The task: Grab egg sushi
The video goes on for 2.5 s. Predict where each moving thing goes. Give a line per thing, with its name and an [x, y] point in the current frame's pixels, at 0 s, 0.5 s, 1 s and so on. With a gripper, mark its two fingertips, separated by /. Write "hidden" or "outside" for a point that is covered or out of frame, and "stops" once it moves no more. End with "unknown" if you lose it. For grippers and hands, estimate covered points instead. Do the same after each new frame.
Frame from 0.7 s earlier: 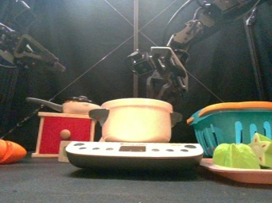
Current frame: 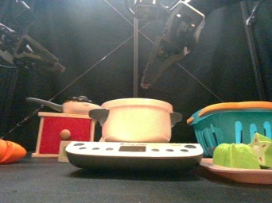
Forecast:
right gripper: [142, 86]/[147, 87] [133, 90]/[137, 90] [131, 90]/[136, 89] [128, 90]/[134, 89] [135, 103]/[141, 102] [138, 112]/[148, 111]

